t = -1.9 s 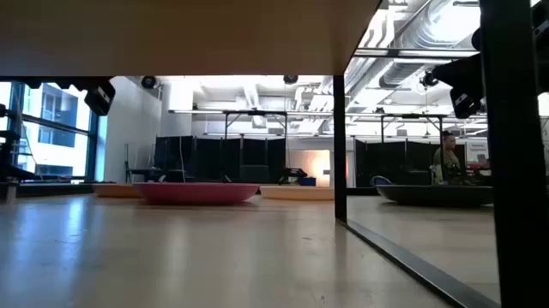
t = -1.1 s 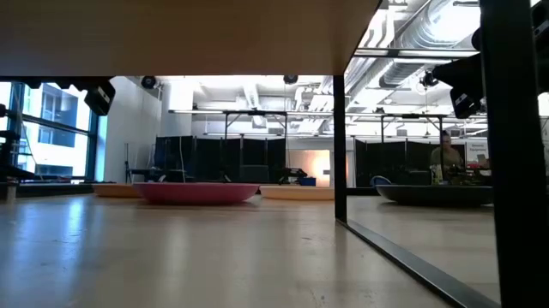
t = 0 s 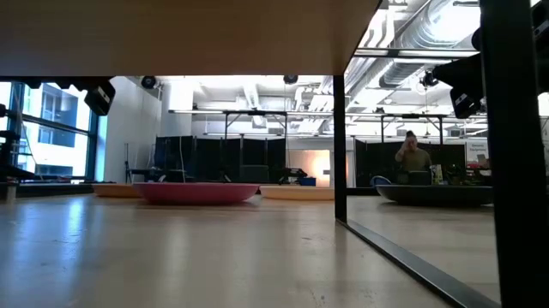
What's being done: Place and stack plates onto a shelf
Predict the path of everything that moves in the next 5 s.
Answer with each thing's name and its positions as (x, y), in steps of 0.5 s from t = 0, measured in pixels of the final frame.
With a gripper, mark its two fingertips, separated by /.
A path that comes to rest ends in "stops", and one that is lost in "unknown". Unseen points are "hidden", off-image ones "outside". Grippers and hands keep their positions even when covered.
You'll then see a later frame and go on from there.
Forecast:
black plate: (439, 195) (439, 195) (439, 195) (439, 195) (439, 195) (439, 195) (430, 183) (412, 159) (394, 136) hidden hidden
right gripper: (432, 73)/(436, 75) (432, 73)/(436, 75) (432, 76)/(437, 79) (432, 102)/(448, 105) (431, 127)/(458, 132) (454, 160)/(488, 163) (467, 165)/(496, 168) (451, 141)/(470, 145) (435, 118)/(444, 123) outside outside

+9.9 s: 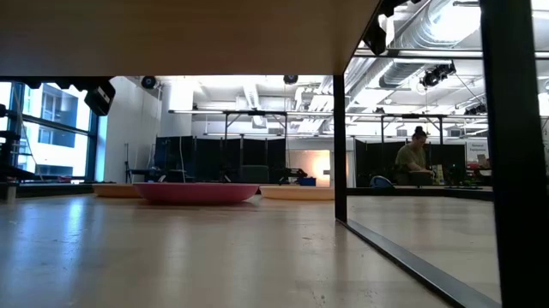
orange plate: (136, 190) (136, 190) (136, 190) (136, 190) (136, 190) (136, 190) (136, 190) (137, 190) (138, 178) (149, 126) (165, 76)
left gripper: outside outside outside outside outside (119, 159)/(130, 157) (129, 172)/(136, 171) (118, 187)/(129, 181) (118, 181)/(127, 174) (137, 120)/(140, 117) (153, 62)/(157, 60)

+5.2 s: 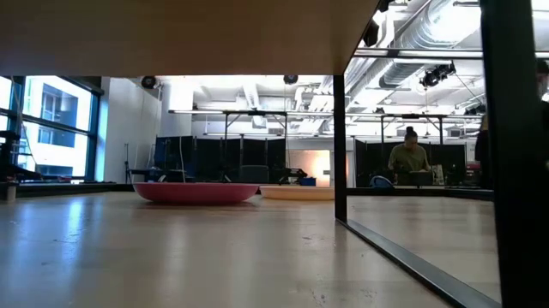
peach plate: (305, 192) (305, 192) (305, 192) (305, 192) (305, 192) (305, 192) (305, 192) (303, 192) (302, 192) (318, 169) (305, 110)
right gripper: outside outside outside outside outside outside (330, 70)/(342, 83) (335, 123)/(345, 132) (340, 177)/(348, 181) (346, 141)/(351, 144) (334, 79)/(338, 82)

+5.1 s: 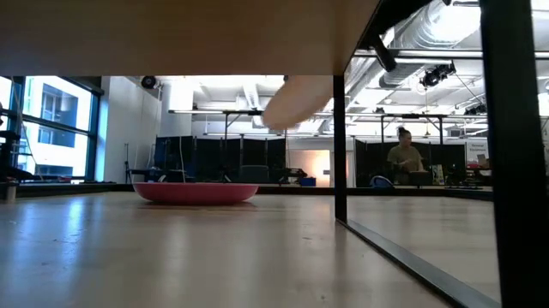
peach plate: (301, 97) (346, 189) (347, 194) (345, 197) (344, 197) (342, 198) (342, 198) (346, 198) (349, 198) (349, 198) (344, 198)
pink plate: (196, 193) (196, 193) (196, 193) (196, 193) (196, 193) (196, 193) (192, 193) (171, 193) (150, 193) (137, 192) (137, 192)
left gripper: outside outside outside outside outside outside (280, 188)/(285, 186) (279, 192)/(283, 190) (278, 195)/(282, 194) (278, 199)/(282, 197) (280, 203)/(284, 200)
right gripper: (330, 67)/(335, 69) (344, 68)/(347, 69) (393, 120)/(397, 121) (430, 159)/(435, 160) (420, 175)/(425, 176) (411, 192)/(416, 193) (403, 203)/(409, 204) (405, 193)/(410, 195) (407, 184)/(412, 185) (406, 185)/(410, 187) (401, 202)/(405, 204)

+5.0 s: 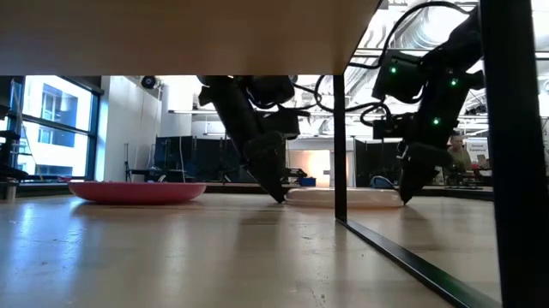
peach plate: (344, 198) (337, 178) (357, 179) (384, 185) (411, 192) (417, 195) (418, 196) (415, 194) hidden hidden hidden
right gripper: (401, 202)/(405, 204) (388, 160)/(392, 163) (385, 149)/(389, 152) (384, 146)/(388, 149) (384, 143)/(388, 145) (425, 166)/(444, 168) (452, 187)/(480, 192) (457, 187)/(469, 190) (420, 135)/(426, 138) (355, 53)/(364, 60) outside

